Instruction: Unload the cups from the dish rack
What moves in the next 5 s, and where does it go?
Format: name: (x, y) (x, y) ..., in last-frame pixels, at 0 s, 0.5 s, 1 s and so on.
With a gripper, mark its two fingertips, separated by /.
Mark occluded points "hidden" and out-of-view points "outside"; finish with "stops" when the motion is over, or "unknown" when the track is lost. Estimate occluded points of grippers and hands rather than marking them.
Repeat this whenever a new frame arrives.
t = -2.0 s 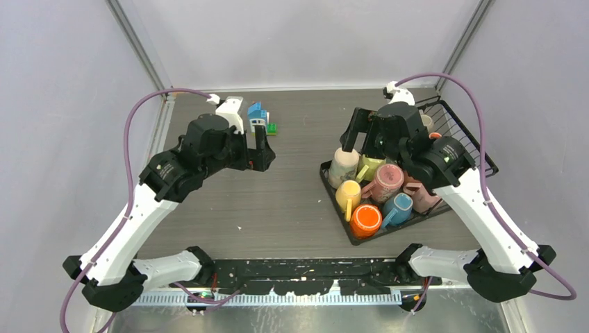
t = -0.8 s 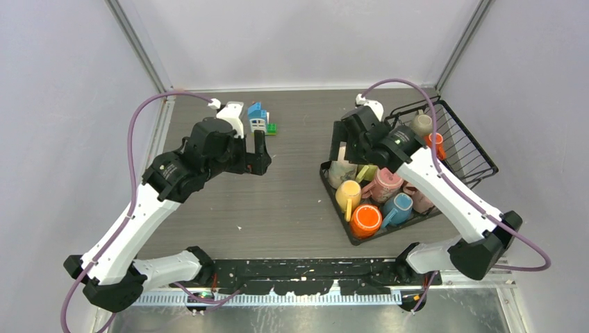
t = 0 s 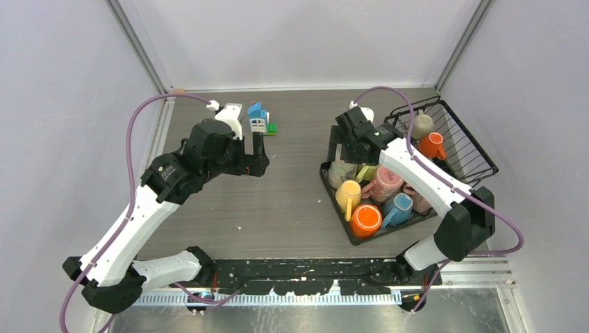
cream patterned mug: (343, 167) (343, 167) (343, 167) (343, 167) (339, 163) (332, 158) (326, 153) (316, 144) (313, 133) (310, 128) (310, 128)
robot's left gripper: (238, 156)/(268, 160) (238, 160)/(268, 164) (243, 166)/(272, 168) (251, 172)/(279, 172) (265, 171)/(290, 166) (281, 166)/(298, 155) (300, 161)/(306, 145) (304, 143)/(300, 128) (300, 130)/(297, 124) (300, 124)/(299, 122) (300, 124)/(300, 122)
robot's right gripper: (334, 158)/(362, 162) (332, 160)/(359, 162) (334, 160)/(358, 162) (334, 159)/(359, 161) (336, 147)/(361, 150) (332, 141)/(358, 144) (325, 137)/(350, 144) (318, 125)/(341, 135) (318, 110)/(333, 127) (315, 107)/(325, 124) (316, 110)/(328, 128)

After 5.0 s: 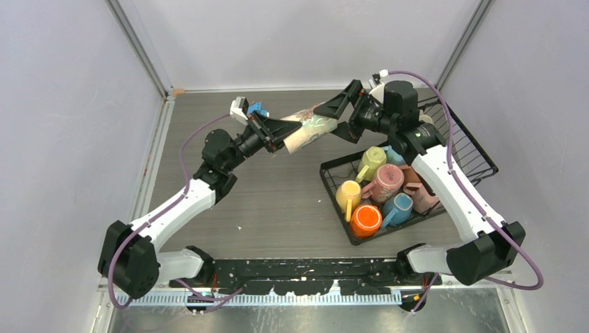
cream patterned mug: (310, 128) (288, 135) (242, 130) (211, 132) (205, 137) (200, 141) (199, 142) (198, 141) stops
robot's left gripper: (300, 124)/(299, 123) (284, 131)/(285, 129) (243, 128)/(246, 126) (221, 129)/(224, 128) (213, 134)/(216, 133) (207, 136)/(210, 136) (204, 138)/(212, 136) (194, 133)/(219, 125) (194, 112)/(222, 105) (240, 139)/(269, 139) (252, 172)/(280, 175)
robot's right gripper: (316, 111)/(329, 128) (324, 114)/(339, 129) (334, 125)/(354, 138) (339, 133)/(362, 144) (339, 136)/(362, 147) (339, 138)/(362, 149) (339, 138)/(361, 149) (338, 139)/(361, 150) (341, 147)/(367, 156) (338, 167)/(368, 170) (337, 179)/(367, 181)

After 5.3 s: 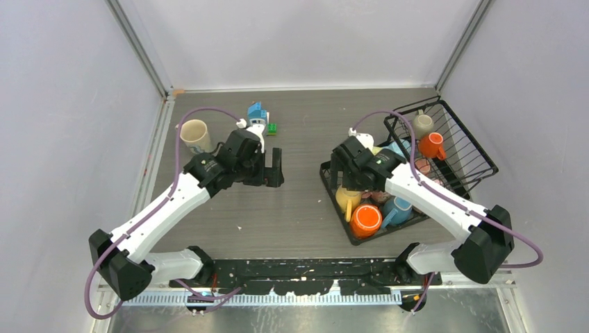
yellow mug: (348, 198) (348, 198) (348, 198) (348, 194) (349, 191) (339, 179) (326, 165) (315, 155) (308, 149) (298, 148) (289, 148)
robot's left gripper: (255, 177)/(282, 179) (259, 177)/(285, 180) (260, 181)/(286, 183) (264, 181)/(290, 181) (271, 185)/(296, 184) (284, 190)/(305, 186) (289, 173)/(305, 165) (304, 158)/(308, 148) (304, 147)/(305, 144) (304, 145)/(304, 144) (295, 149)/(295, 148)
robot's right gripper: (335, 185)/(364, 187) (336, 190)/(362, 191) (338, 192)/(362, 193) (339, 191)/(363, 191) (340, 183)/(365, 184) (336, 170)/(361, 171) (322, 153)/(344, 160) (309, 138)/(324, 150) (306, 134)/(316, 148) (305, 132)/(316, 150) (315, 138)/(331, 152)

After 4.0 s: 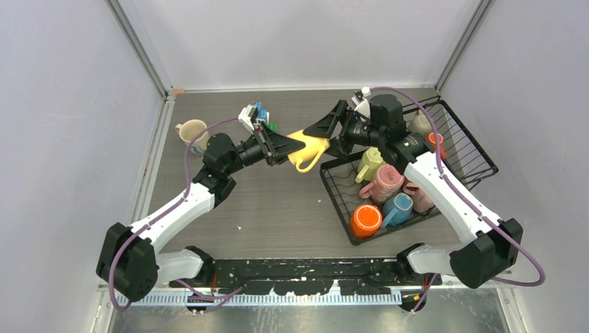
yellow mug: (307, 149) (298, 148) (288, 148) (265, 148) (237, 148) (229, 144) stops
robot's left gripper: (304, 147)/(305, 144) (304, 146)/(304, 145) (294, 149)/(294, 148) (271, 140)/(273, 139) (248, 145)/(250, 145) (238, 140)/(240, 140) (235, 144)/(237, 144) (236, 144)/(239, 144) (231, 141)/(240, 141) (224, 130)/(247, 127) (234, 132)/(261, 129)
robot's right gripper: (305, 134)/(316, 148) (305, 133)/(316, 150) (316, 138)/(332, 152) (331, 148)/(353, 159) (339, 153)/(364, 163) (343, 156)/(368, 166) (345, 159)/(370, 169) (346, 161)/(371, 171) (345, 161)/(371, 171) (346, 162)/(371, 171) (353, 168)/(380, 178)

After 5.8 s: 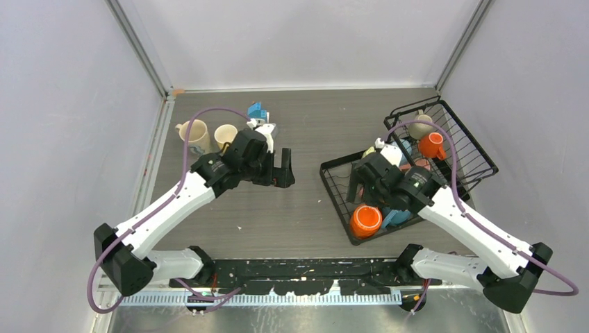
wide orange cup: (365, 221) (365, 221) (365, 221) (364, 221) (361, 214) (349, 200) (337, 185) (313, 166) (300, 156) (293, 149) (293, 150)
robot's left gripper: (267, 176)/(293, 179) (269, 178)/(295, 181) (269, 178)/(295, 181) (269, 180)/(295, 183) (271, 181)/(296, 184) (273, 184)/(298, 185) (269, 178)/(289, 172) (285, 164)/(293, 153) (294, 149)/(292, 141) (293, 144)/(291, 140) (293, 143)/(293, 141)
robot's right gripper: (351, 195)/(382, 200) (353, 209)/(383, 214) (352, 215)/(382, 219) (350, 216)/(377, 220) (351, 208)/(378, 213) (352, 198)/(380, 203) (331, 177)/(359, 183) (308, 147)/(328, 159) (297, 143)/(311, 157) (292, 135)/(302, 151) (292, 134)/(304, 150)

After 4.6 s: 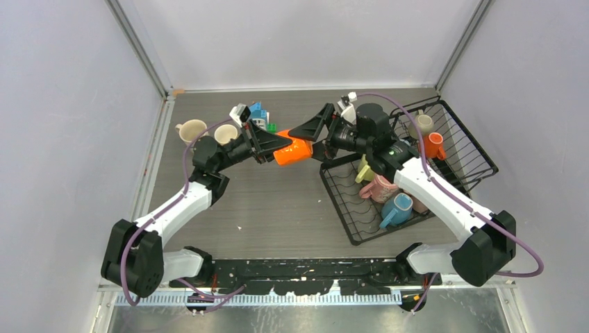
wide orange cup: (293, 148) (294, 150) (294, 152) (284, 155) (264, 149) (260, 143) (261, 143) stops
robot's left gripper: (293, 143)/(292, 141) (293, 143)/(293, 142) (296, 146)/(295, 145) (289, 152)/(290, 151) (273, 146)/(275, 146) (268, 146)/(271, 146) (270, 144)/(273, 144) (270, 146)/(273, 146) (268, 147)/(272, 147) (264, 144)/(275, 146) (256, 133)/(282, 135)
robot's right gripper: (291, 134)/(302, 150) (293, 135)/(305, 151) (297, 138)/(311, 153) (310, 140)/(327, 152) (323, 146)/(344, 156) (333, 151)/(356, 160) (337, 154)/(360, 163) (339, 154)/(361, 163) (339, 154)/(361, 163) (339, 155)/(362, 164) (344, 158)/(370, 167)

